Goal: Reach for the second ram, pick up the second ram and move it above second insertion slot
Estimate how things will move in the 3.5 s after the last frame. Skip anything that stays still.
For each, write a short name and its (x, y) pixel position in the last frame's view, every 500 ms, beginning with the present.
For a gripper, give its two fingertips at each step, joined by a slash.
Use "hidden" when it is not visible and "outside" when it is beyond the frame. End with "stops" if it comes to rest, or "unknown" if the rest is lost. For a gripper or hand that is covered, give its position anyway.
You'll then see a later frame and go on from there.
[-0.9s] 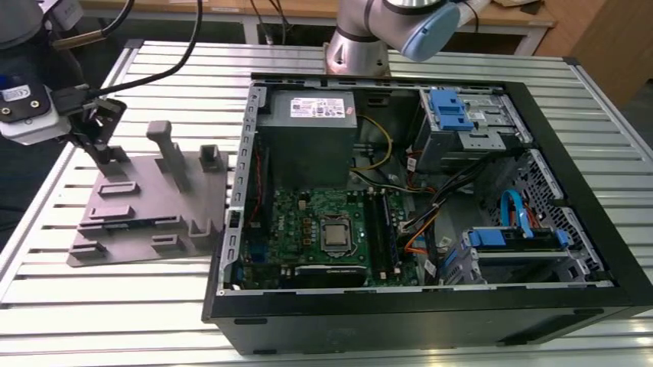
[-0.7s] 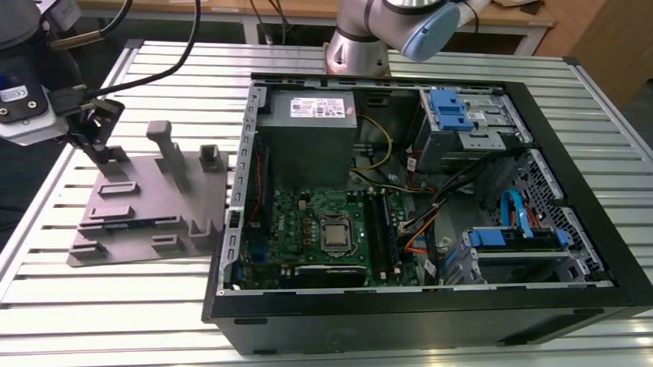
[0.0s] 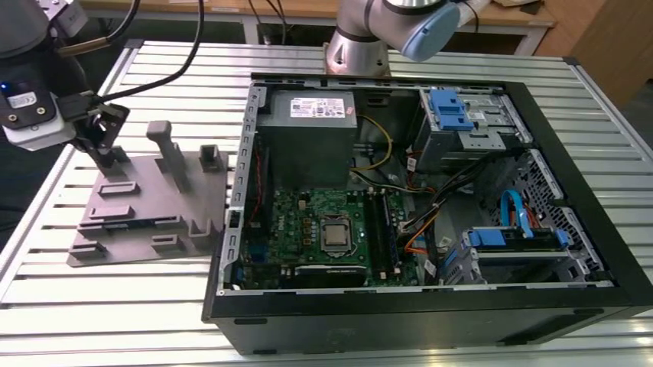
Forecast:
black robot gripper: (106, 168)/(111, 161) (112, 170)/(118, 163) (116, 172)/(121, 165) (114, 174)/(119, 167) (114, 179)/(120, 172) (117, 184)/(122, 177) (119, 188)/(124, 181) (121, 193)/(127, 186)

